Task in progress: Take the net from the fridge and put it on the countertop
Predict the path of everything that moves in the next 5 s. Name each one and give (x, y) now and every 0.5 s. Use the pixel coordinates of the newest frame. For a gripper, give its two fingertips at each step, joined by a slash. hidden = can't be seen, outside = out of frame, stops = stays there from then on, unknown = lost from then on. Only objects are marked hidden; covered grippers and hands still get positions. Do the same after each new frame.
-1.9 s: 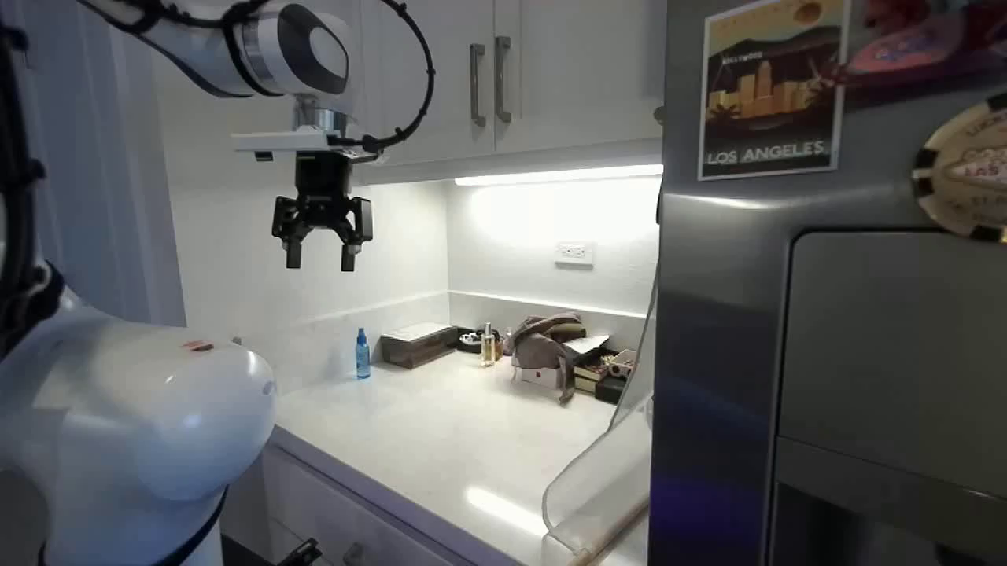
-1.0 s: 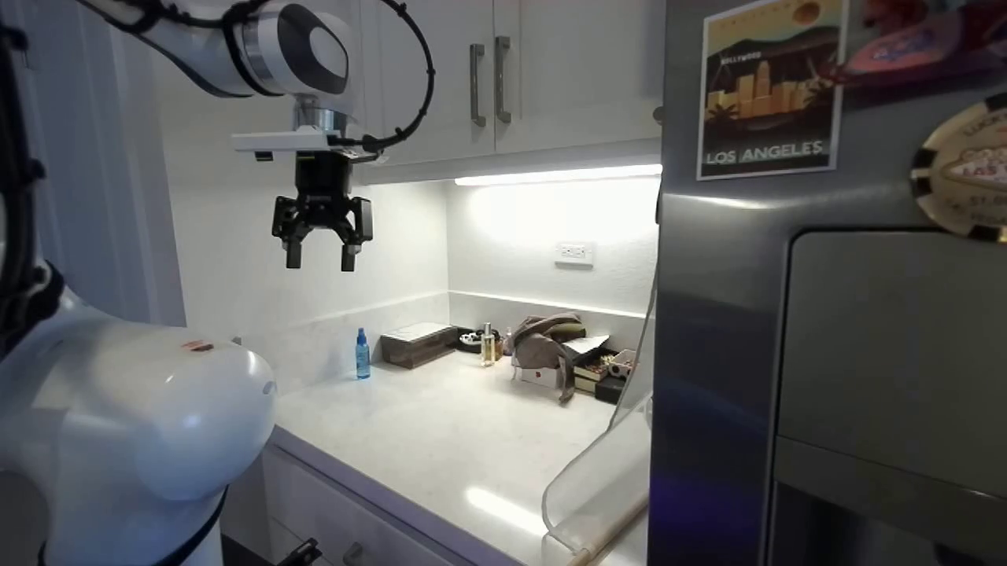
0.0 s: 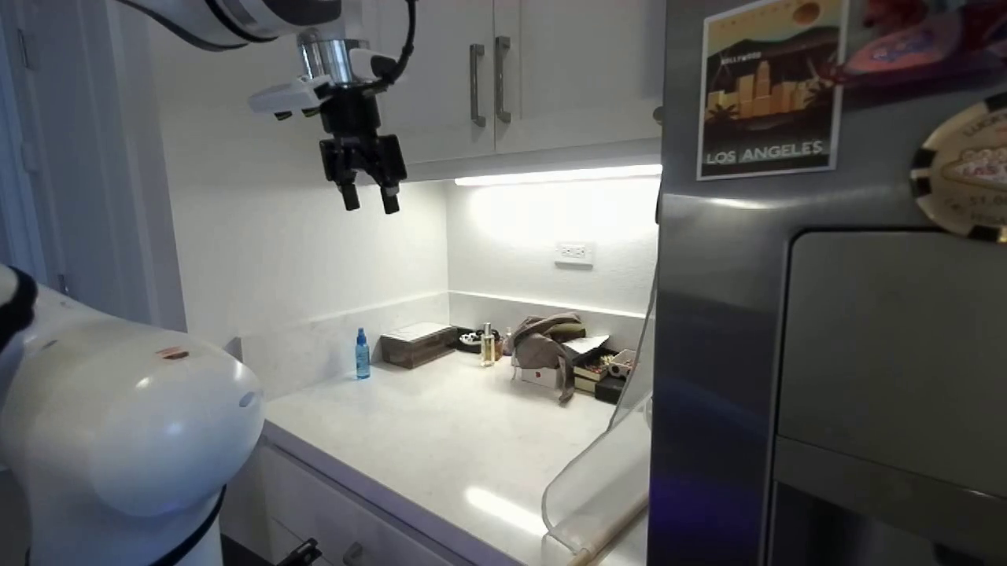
gripper: (393, 213)/(355, 210) (418, 156)/(387, 159) (480, 75)/(450, 94) (568, 4)/(530, 42) outside/(593, 16) outside outside outside outside outside outside

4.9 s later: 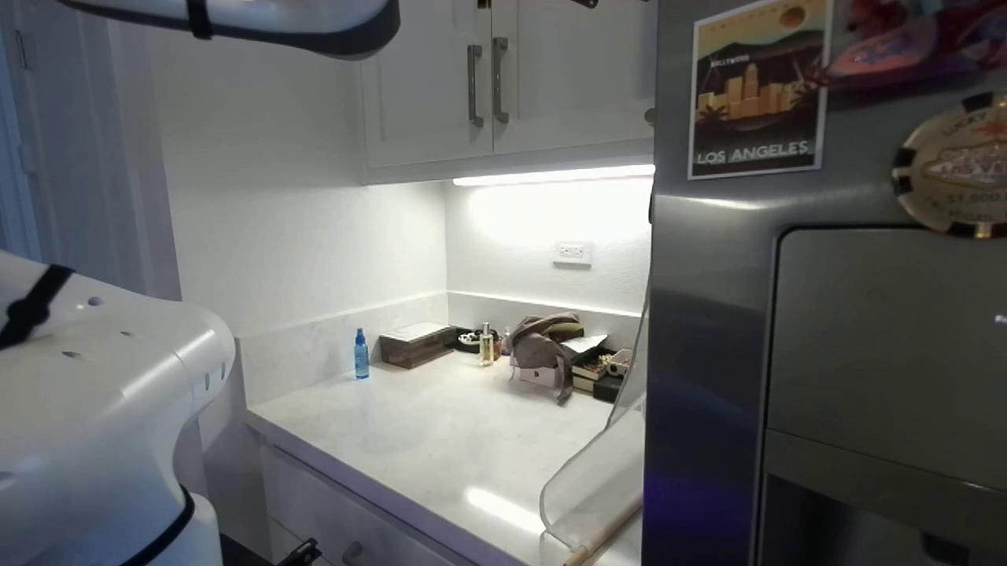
gripper: outside (588, 66)/(554, 102) (550, 118)/(510, 139) (552, 76)/(511, 103) (575, 18)/(540, 59) outside/(580, 15) outside outside outside outside outside/(638, 54)

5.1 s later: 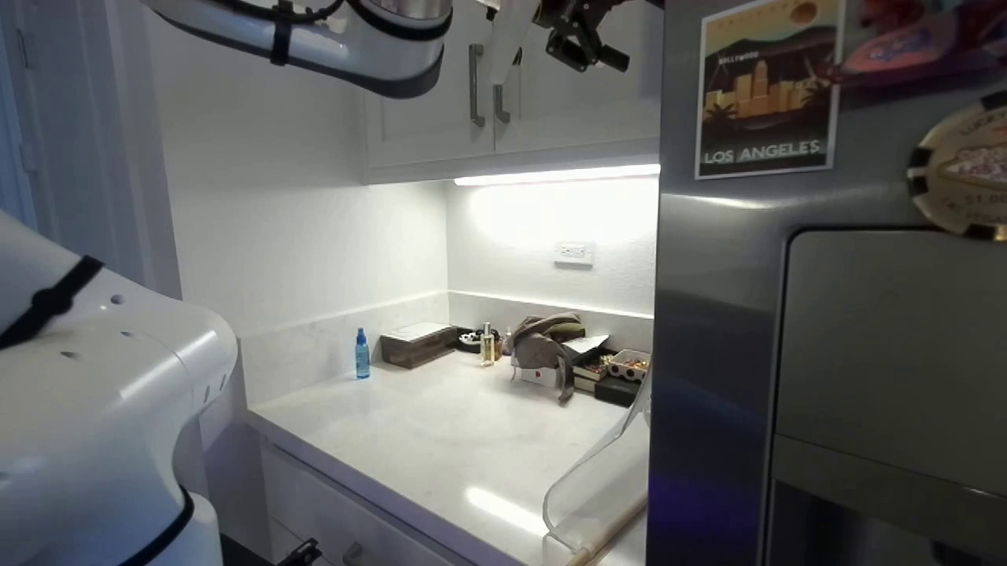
white mesh earring net with wooden rods: (683, 358) (683, 358) (683, 358) (683, 358) (683, 358) (683, 358) (683, 358) (683, 358) (673, 355) (657, 351) (642, 346)
gripper: (672, 6)/(626, 62) outside/(607, 57) outside/(622, 16) outside outside outside outside outside outside outside outside

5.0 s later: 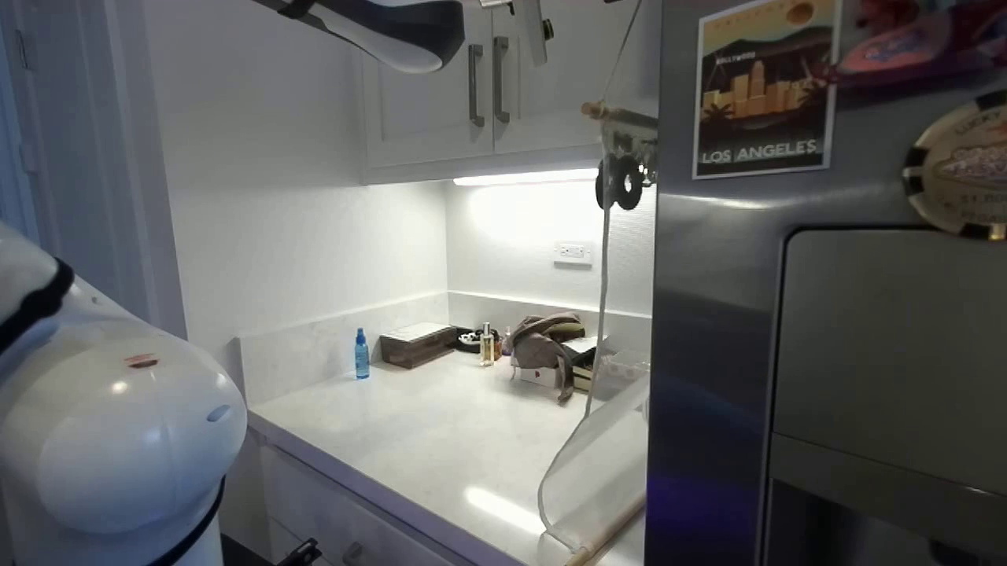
white mesh earring net with wooden rods: (642, 346) (672, 359) (686, 365) (683, 361) (681, 358) (681, 358) (681, 358) (681, 358) (681, 358) (681, 358) (675, 348)

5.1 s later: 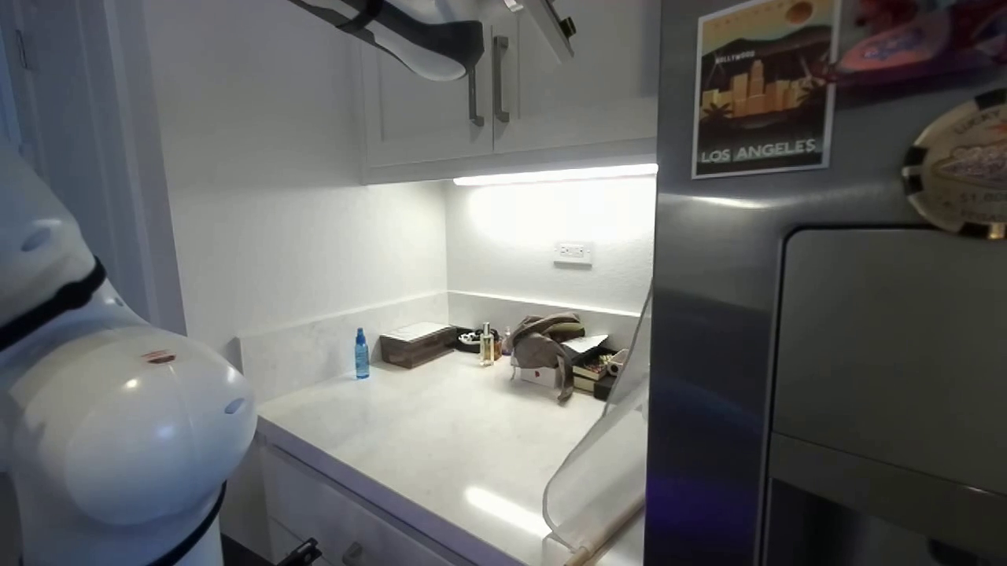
white mesh earring net with wooden rods: (673, 346) (644, 322) (635, 318) (591, 311) (533, 292) (452, 290) (437, 298) (426, 294) (429, 287) (453, 311) (479, 361)
gripper: outside outside outside outside outside outside (395, 11)/(395, 11) (392, 34)/(392, 35) (427, 24)/(427, 25) (481, 56)/(481, 56) (531, 128)/(530, 129)

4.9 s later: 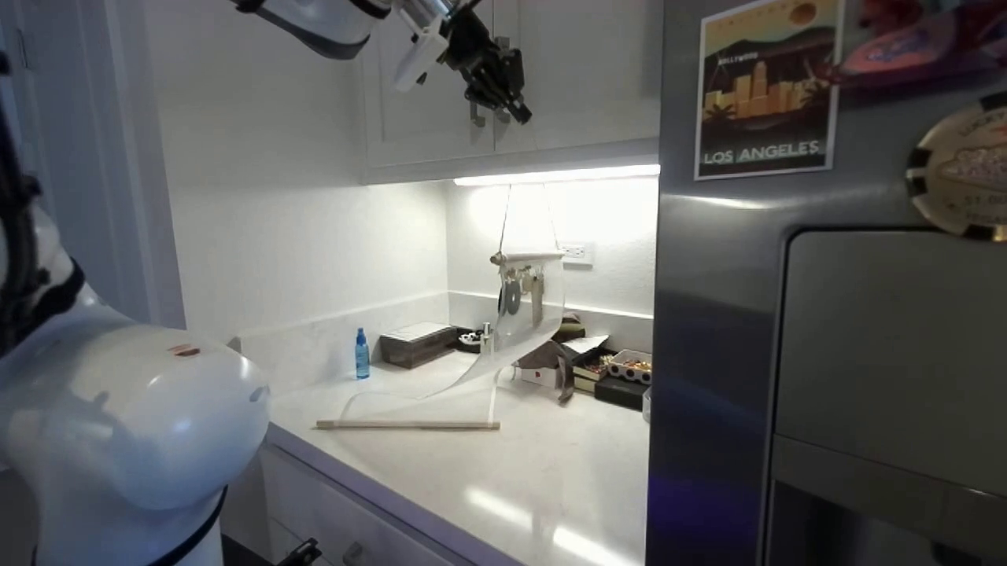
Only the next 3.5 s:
white mesh earring net with wooden rods: (478, 355) (485, 398) (491, 423) (497, 441) (503, 454) stops
gripper: (525, 119)/(525, 119) (554, 179)/(553, 179) (575, 224)/(575, 224) (587, 270)/(586, 270) (588, 304)/(583, 303) (594, 297)/(561, 296) (563, 284)/(514, 282) (564, 287)/(515, 284)

